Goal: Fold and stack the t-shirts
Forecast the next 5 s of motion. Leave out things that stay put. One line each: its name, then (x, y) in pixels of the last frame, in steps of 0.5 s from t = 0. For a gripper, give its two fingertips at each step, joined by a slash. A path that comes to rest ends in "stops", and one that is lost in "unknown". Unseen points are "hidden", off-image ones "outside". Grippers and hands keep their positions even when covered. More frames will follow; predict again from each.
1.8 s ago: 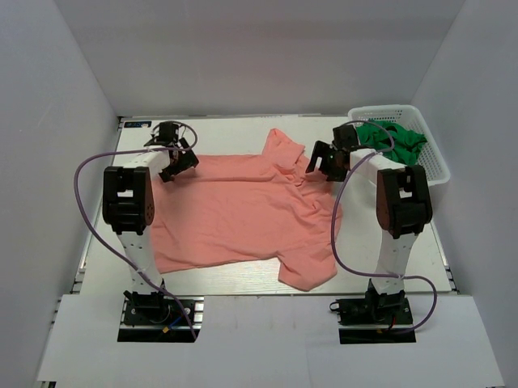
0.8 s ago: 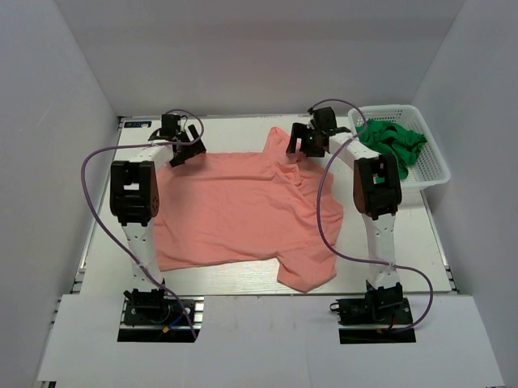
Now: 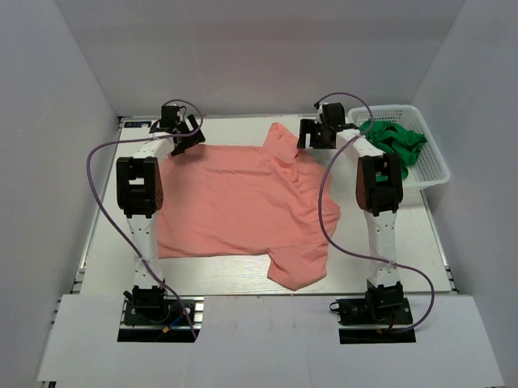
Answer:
salmon pink t-shirt: (248, 204) (245, 201) (244, 201) (244, 200) (250, 192) (251, 183) (251, 180) (251, 180) (252, 184) (254, 188) (255, 190)
robot's left gripper: (184, 149)/(204, 139) (185, 148)/(205, 139) (174, 162)/(196, 151) (175, 188)/(197, 176) (178, 186)/(199, 174) (179, 172)/(200, 161) (171, 176)/(193, 161) (174, 207)/(194, 190) stops
robot's right gripper: (298, 145)/(318, 145) (292, 136)/(310, 130) (298, 161)/(318, 159) (300, 173)/(320, 176) (304, 154)/(324, 159) (303, 144)/(322, 145) (309, 170)/(332, 170) (319, 235)/(334, 238) (325, 244)/(325, 244) (332, 245)/(333, 245) (324, 228)/(349, 232)

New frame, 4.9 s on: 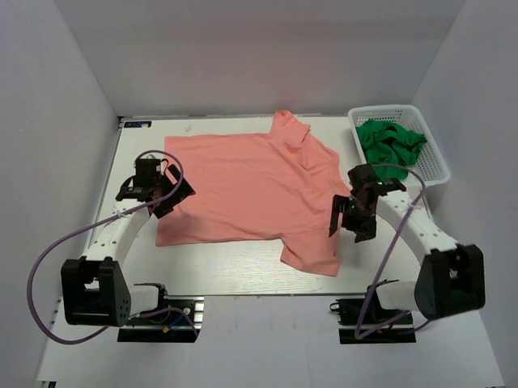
salmon pink t-shirt: (255, 190) (255, 190) (255, 191) (254, 193) (253, 198) (253, 200) (252, 196) (252, 183) (252, 177) stops
robot's left gripper: (173, 208)/(194, 191) (179, 206)/(198, 190) (182, 197)/(201, 182) (181, 197)/(201, 181) (181, 187)/(201, 171) (189, 185)/(210, 172) (181, 196)/(202, 183) (172, 173)/(193, 162) (166, 171)/(188, 158) (174, 150)/(195, 138) (177, 149)/(198, 140)
robot's right gripper: (329, 234)/(354, 239) (274, 254)/(290, 241) (267, 270)/(281, 253) (266, 277)/(277, 257) (273, 295)/(278, 274) (278, 234)/(299, 223) (311, 217)/(335, 219) (303, 172)/(325, 174) (306, 165)/(329, 164) (293, 150)/(314, 148) (289, 144)/(308, 141)

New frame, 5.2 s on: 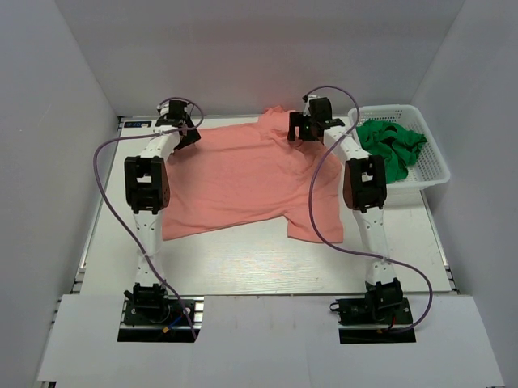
salmon pink t-shirt: (251, 175) (249, 172) (249, 172) (249, 172) (249, 172) (249, 172) (250, 176) (253, 187) (251, 187) (251, 183) (251, 178)
robot's left gripper: (171, 151)/(192, 141) (167, 151)/(186, 138) (169, 151)/(188, 138) (154, 181)/(174, 161) (162, 241)/(175, 224) (166, 239)/(174, 228) (171, 232)/(171, 232) (171, 254)/(171, 254) (172, 242)/(172, 242) (170, 233)/(170, 233) (164, 222)/(164, 222)
robot's right gripper: (289, 136)/(308, 136) (293, 125)/(311, 128) (294, 123)/(314, 122) (316, 165)/(339, 168) (324, 220)/(346, 228) (326, 227)/(342, 233) (334, 236)/(334, 236) (341, 257)/(341, 257) (333, 217)/(333, 217) (329, 178)/(329, 178) (326, 162)/(326, 162)

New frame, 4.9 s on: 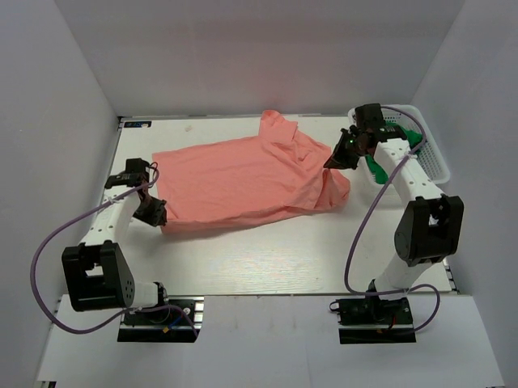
robot's left gripper: (164, 223)/(164, 223) (164, 221)/(164, 221) (164, 217)/(164, 217) (155, 222)/(167, 199) (153, 205)/(167, 180) (176, 215)/(191, 194) (169, 223)/(184, 201) (169, 220)/(186, 200) (165, 212)/(181, 193) (163, 210)/(179, 192) (153, 187)/(170, 166)
robot's right gripper: (326, 165)/(326, 165) (323, 147)/(323, 147) (316, 146)/(316, 146) (308, 151)/(329, 151) (325, 192)/(348, 186) (330, 186)/(349, 181) (345, 173)/(359, 171) (316, 174)/(339, 170) (301, 169)/(322, 165) (287, 183)/(304, 184) (287, 189)/(301, 191)

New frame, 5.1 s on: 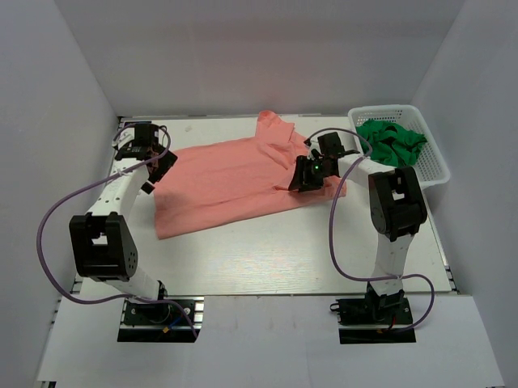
salmon pink t-shirt: (248, 179) (248, 179) (248, 179) (248, 179) (248, 179) (248, 179) (253, 195) (257, 212) (258, 219) stops
robot's left gripper: (153, 186)/(170, 165) (152, 189)/(169, 167) (153, 191)/(170, 170) (155, 192)/(172, 171) (175, 203)/(194, 184) (183, 219)/(202, 203) (180, 235)/(200, 217) (174, 227)/(196, 209) (186, 205)/(207, 189) (188, 212)/(208, 198) (187, 212)/(208, 198)
robot's right gripper: (289, 188)/(298, 189) (288, 174)/(288, 174) (276, 162)/(276, 162) (262, 166)/(278, 163) (283, 169)/(302, 168) (307, 174)/(326, 179) (313, 201)/(331, 207) (318, 201)/(340, 204) (282, 156)/(300, 147) (276, 165)/(291, 155) (274, 165)/(288, 156)

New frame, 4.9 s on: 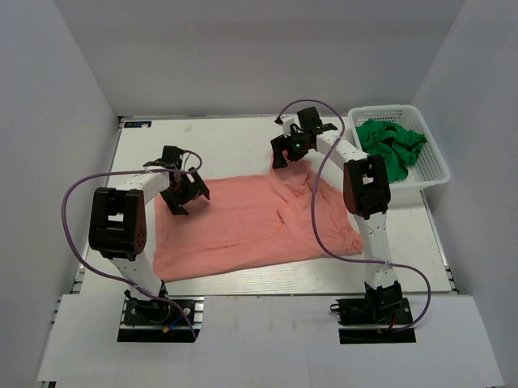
robot's right gripper: (274, 166)/(288, 157) (274, 163)/(288, 154) (278, 163)/(282, 161) (280, 157)/(280, 157) (272, 149)/(272, 149) (252, 153)/(255, 151) (262, 142)/(273, 138) (292, 149)/(303, 148) (285, 157)/(295, 158) (289, 156)/(300, 157) (290, 154)/(290, 154)

